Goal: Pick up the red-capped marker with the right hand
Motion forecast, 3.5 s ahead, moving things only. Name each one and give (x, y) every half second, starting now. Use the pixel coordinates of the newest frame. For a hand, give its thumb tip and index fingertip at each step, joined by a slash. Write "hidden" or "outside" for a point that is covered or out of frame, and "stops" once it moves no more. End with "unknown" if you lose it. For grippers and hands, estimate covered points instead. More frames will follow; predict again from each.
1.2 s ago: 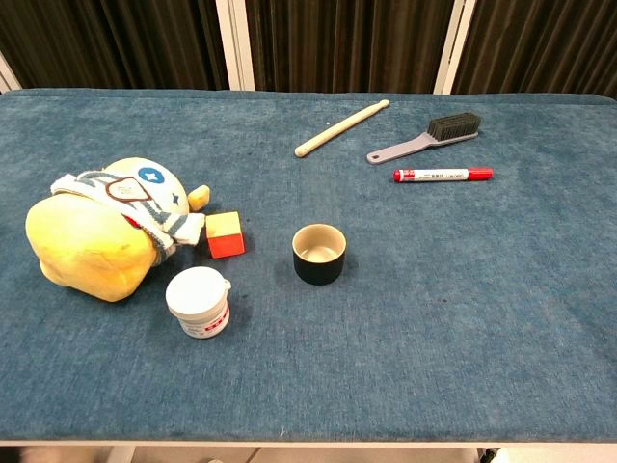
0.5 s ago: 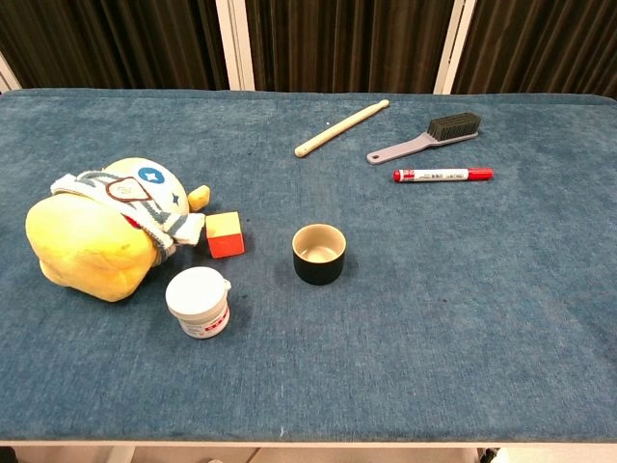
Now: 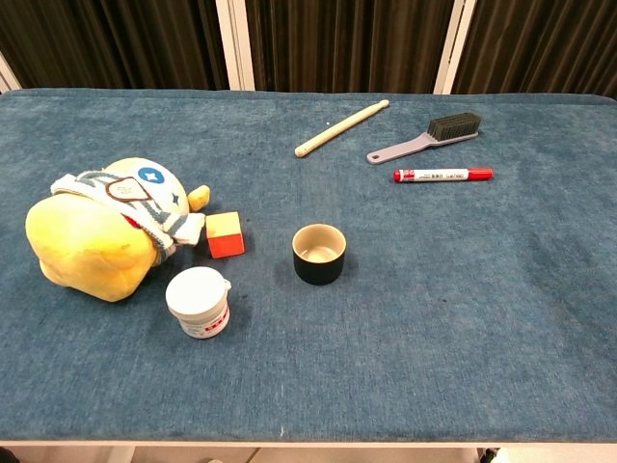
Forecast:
red-capped white marker: (443, 175) (443, 175) (443, 175) (443, 174) (442, 174) (435, 167) (428, 106) (434, 8)
gray brush with black bristles: (430, 138) (430, 138) (430, 138) (430, 138) (430, 138) (427, 139) (417, 140) (417, 140)
right robot hand: outside (513, 187)/(492, 141) (459, 182)/(446, 149) (437, 177)/(434, 159) (431, 181)/(431, 166) (423, 174)/(423, 159) (416, 111)/(417, 96) (415, 7)/(417, 0)

